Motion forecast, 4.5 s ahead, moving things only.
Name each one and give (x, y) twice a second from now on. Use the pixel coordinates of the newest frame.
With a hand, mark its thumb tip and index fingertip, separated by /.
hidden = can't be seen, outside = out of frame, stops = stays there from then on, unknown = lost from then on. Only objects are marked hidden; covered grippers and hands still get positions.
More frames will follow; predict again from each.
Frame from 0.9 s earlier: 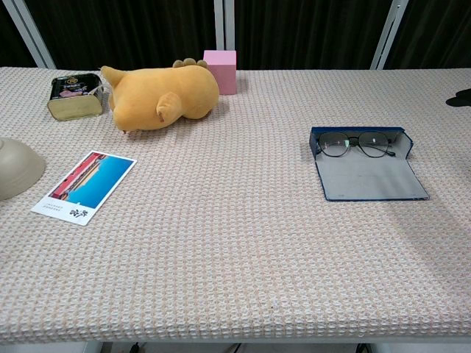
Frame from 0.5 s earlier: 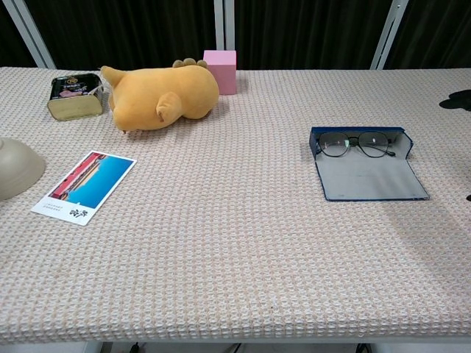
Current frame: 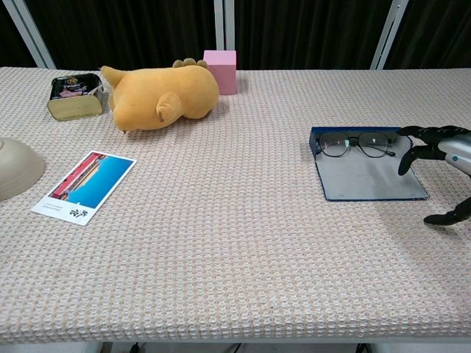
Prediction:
blue glasses case: (366, 162) (366, 162) (366, 161) (352, 153) (344, 139) (345, 141) (366, 153) (412, 182) (395, 160) (394, 161)
black-framed glasses: (355, 145) (355, 145) (354, 144) (341, 138) (338, 132) (338, 132) (355, 151) (397, 181) hidden hidden
robot hand: (424, 220)/(400, 174) (392, 213)/(372, 174) (383, 202)/(368, 181) (369, 190)/(358, 174) (359, 158)/(352, 149) (348, 169)/(347, 162) (375, 165)/(376, 148) (427, 182)/(426, 165) (397, 162)/(398, 140) (385, 142)/(376, 70)

